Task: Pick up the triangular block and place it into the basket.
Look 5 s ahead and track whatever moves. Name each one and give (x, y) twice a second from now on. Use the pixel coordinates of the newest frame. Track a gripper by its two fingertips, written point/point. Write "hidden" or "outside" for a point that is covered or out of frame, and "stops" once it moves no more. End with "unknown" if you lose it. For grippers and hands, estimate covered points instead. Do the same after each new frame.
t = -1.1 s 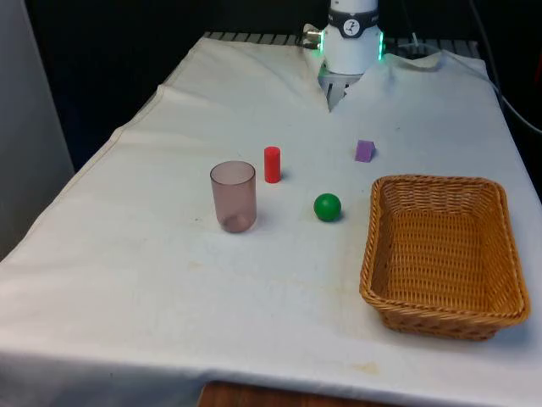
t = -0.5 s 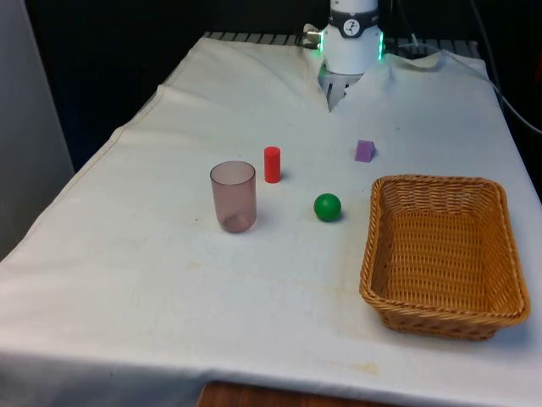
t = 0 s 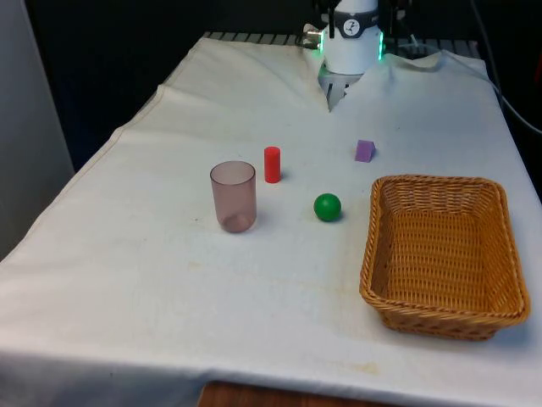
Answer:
purple triangular block: (365, 151) (365, 151) (365, 151) (365, 151) (365, 151) (363, 149) (361, 147) (361, 139) (365, 120) (368, 115) (378, 124)
black two-finger gripper: (332, 37)/(393, 37) (340, 60)/(397, 60) (344, 78)/(400, 77) (346, 94)/(399, 95) (343, 114)/(391, 118) (346, 126)/(383, 129) (348, 137)/(376, 141) (351, 141)/(370, 145) (355, 124)/(375, 127) (358, 120)/(380, 122) (366, 129)/(390, 131)

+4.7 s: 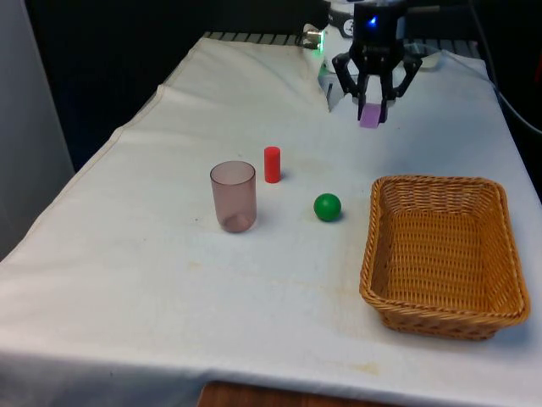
purple triangular block: (370, 115) (383, 130) (395, 147) (405, 167) (415, 188) (427, 221) (442, 229) (453, 240) stops
black two-finger gripper: (359, 120)/(382, 122) (371, 135)/(396, 138) (382, 151)/(408, 154) (392, 172)/(418, 175) (401, 193)/(428, 195) (413, 225)/(440, 226) (404, 232)/(455, 235) (402, 230)/(469, 232) (406, 215)/(476, 217) (408, 192)/(478, 193) (406, 171)/(478, 171)

